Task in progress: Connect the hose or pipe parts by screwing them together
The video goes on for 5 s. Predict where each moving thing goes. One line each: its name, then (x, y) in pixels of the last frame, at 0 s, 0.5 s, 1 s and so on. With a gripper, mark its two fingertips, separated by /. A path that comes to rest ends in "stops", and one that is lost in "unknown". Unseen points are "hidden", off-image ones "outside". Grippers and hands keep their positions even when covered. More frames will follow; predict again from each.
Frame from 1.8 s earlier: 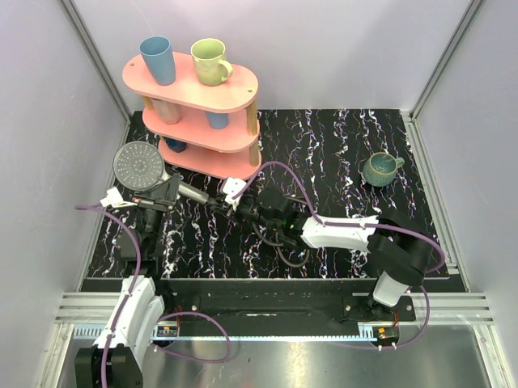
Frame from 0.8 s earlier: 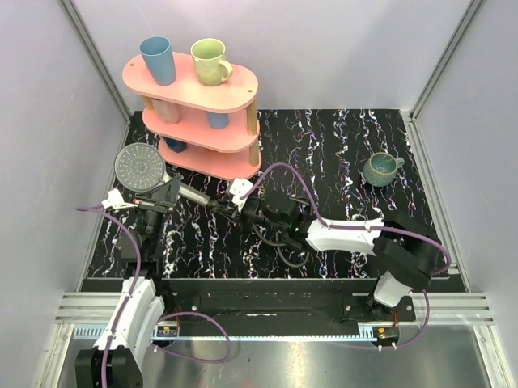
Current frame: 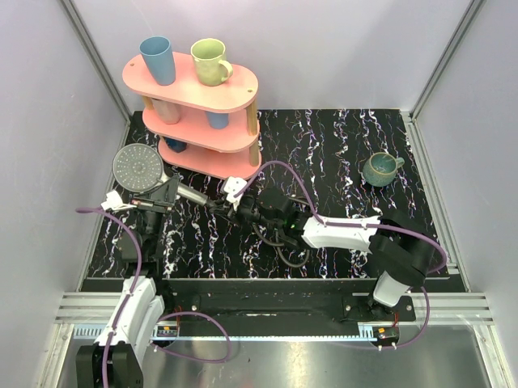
grey shower head: (155, 175) (155, 175) (155, 175) (155, 175) (155, 174) (155, 173) (155, 172) (156, 170) (157, 168) (161, 164) (169, 159)
left gripper: (179, 176)/(172, 190) (179, 177)/(172, 191) (179, 177)/(172, 191) (179, 178)/(172, 191) (180, 177)/(173, 190) (180, 175)/(174, 189) (181, 173)/(174, 187) (182, 171)/(176, 185) (184, 168)/(177, 184) (188, 165)/(182, 180) (196, 161)/(189, 176)
right gripper: (210, 209)/(215, 200) (210, 209)/(215, 200) (210, 209)/(215, 200) (211, 208)/(215, 200) (211, 208)/(215, 199) (212, 207)/(216, 199) (213, 205)/(217, 197) (216, 202)/(219, 195) (219, 200)/(221, 193) (223, 198)/(226, 191) (231, 195)/(233, 188)

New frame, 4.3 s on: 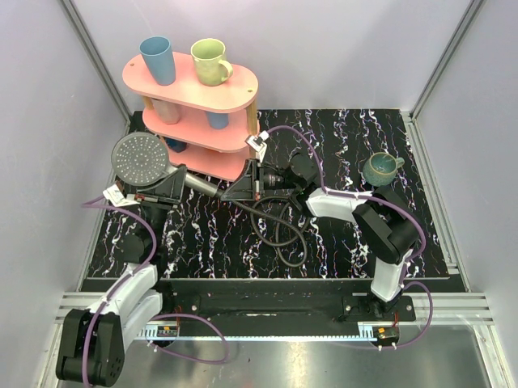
grey shower head: (158, 166) (166, 161) (175, 156) (182, 165) (192, 180) (183, 178) (179, 176) (175, 176) (174, 180) (178, 179) (180, 177)
left gripper: (185, 166)/(179, 182) (193, 162)/(187, 178) (202, 159)/(194, 173) (205, 169)/(197, 182) (211, 187)/(202, 199) (202, 183)/(194, 196) (198, 182)/(191, 196) (194, 182)/(188, 195) (194, 185)/(187, 198) (199, 184)/(192, 197) (202, 181)/(195, 195)
right gripper: (221, 199)/(223, 192) (228, 196)/(231, 189) (236, 193)/(238, 187) (237, 184)/(240, 178) (240, 169)/(244, 162) (237, 202)/(245, 181) (229, 225)/(239, 208) (223, 219)/(230, 211) (222, 216)/(228, 208) (227, 215)/(231, 206) (235, 210)/(240, 195)

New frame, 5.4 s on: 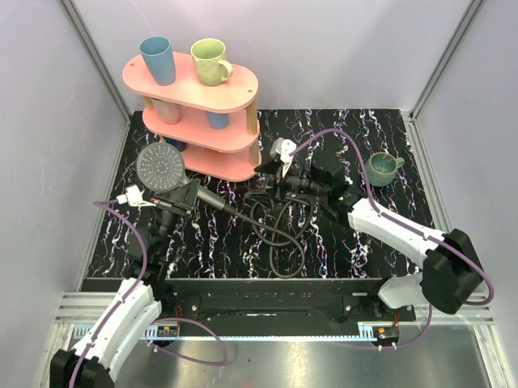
grey shower head: (177, 175) (168, 172) (167, 176) (166, 180) (170, 180) (176, 179) (170, 178) (169, 181) (171, 180) (172, 176) (177, 171)
left gripper: (198, 180)/(191, 194) (186, 179)/(180, 190) (187, 182)/(180, 194) (188, 185)/(181, 197) (191, 185)/(184, 198) (195, 185)/(188, 197) (189, 185)/(183, 195) (188, 189)/(181, 198) (191, 185)/(185, 197) (193, 181)/(186, 194) (197, 177)/(189, 190)
right gripper: (244, 195)/(255, 169) (222, 224)/(232, 199) (217, 221)/(226, 202) (215, 215)/(222, 204) (215, 205)/(225, 190) (217, 194)/(232, 170) (209, 225)/(219, 204) (209, 220)/(216, 211) (216, 214)/(222, 205) (216, 215)/(223, 199) (220, 217)/(228, 195)

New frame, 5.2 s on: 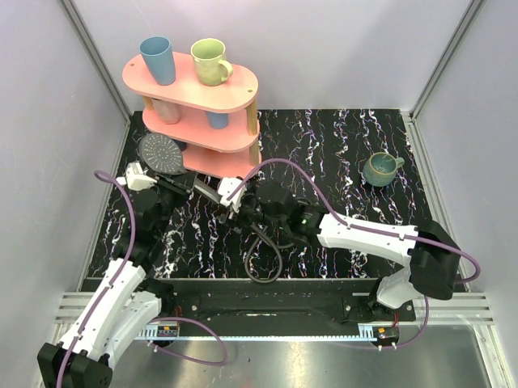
grey shower head: (176, 167) (175, 172) (167, 179) (168, 181) (172, 178) (170, 181) (167, 187) (169, 185) (177, 179) (181, 176) (179, 175)
left gripper: (195, 173)/(188, 185) (194, 179)/(187, 191) (190, 181)/(184, 195) (192, 182)/(185, 196) (191, 182)/(185, 196) (187, 189)/(180, 200) (184, 197)/(178, 206) (187, 192)/(181, 203) (197, 184)/(191, 197) stops
right gripper: (221, 220)/(230, 197) (218, 213)/(224, 204) (219, 212)/(224, 203) (221, 212)/(224, 202) (223, 220)/(229, 204) (218, 228)/(226, 212) (210, 228)/(217, 218) (214, 222)/(220, 212) (221, 215)/(227, 206) (224, 210)/(229, 200) (223, 209)/(230, 194)

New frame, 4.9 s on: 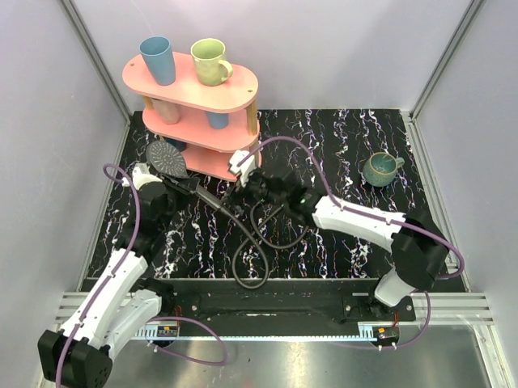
grey shower head: (180, 172) (179, 181) (179, 183) (181, 184) (178, 179) (177, 170) (176, 172) (174, 179) (174, 177) (174, 176) (178, 173)
left gripper: (198, 180)/(190, 192) (193, 191)/(185, 199) (193, 192)/(185, 200) (199, 189)/(192, 200) (198, 182)/(191, 195) (197, 174)/(190, 187) (194, 179)/(187, 191) (191, 186)/(184, 196) (193, 183)/(186, 195) (194, 180)/(187, 193) (198, 178)/(192, 192)
right gripper: (224, 204)/(231, 189) (220, 224)/(229, 209) (217, 227)/(224, 218) (225, 222)/(231, 213) (225, 214)/(230, 203) (232, 205)/(239, 192) (232, 214)/(242, 197) (220, 226)/(229, 208) (220, 220)/(228, 204) (221, 214)/(227, 200) (224, 206)/(229, 195)

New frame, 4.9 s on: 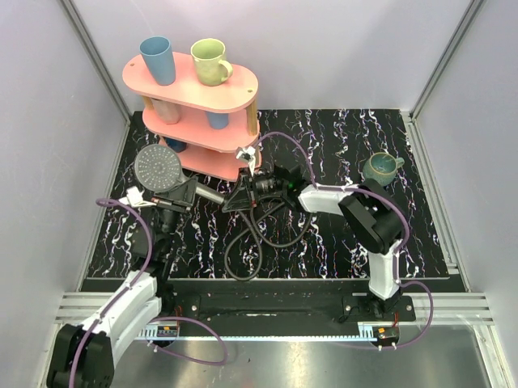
grey shower head: (175, 174) (180, 173) (173, 176) (174, 181) (176, 182) (178, 183) (178, 181) (177, 182) (176, 185) (172, 183) (169, 180)
left gripper: (196, 178)/(189, 192) (198, 179)/(191, 192) (190, 184)/(182, 195) (190, 189)/(183, 199) (195, 187)/(188, 199) (199, 185)/(192, 199) (197, 187)/(190, 199) (194, 190)/(186, 201) (192, 193)/(185, 203) (192, 188)/(186, 200) (192, 183)/(185, 197)
right gripper: (223, 210)/(227, 198) (225, 203)/(231, 191) (219, 215)/(229, 198) (215, 225)/(223, 213) (219, 224)/(227, 211) (223, 223)/(231, 209) (226, 226)/(234, 211) (222, 231)/(231, 214) (216, 228)/(224, 218) (218, 221)/(225, 209) (218, 216)/(224, 203)

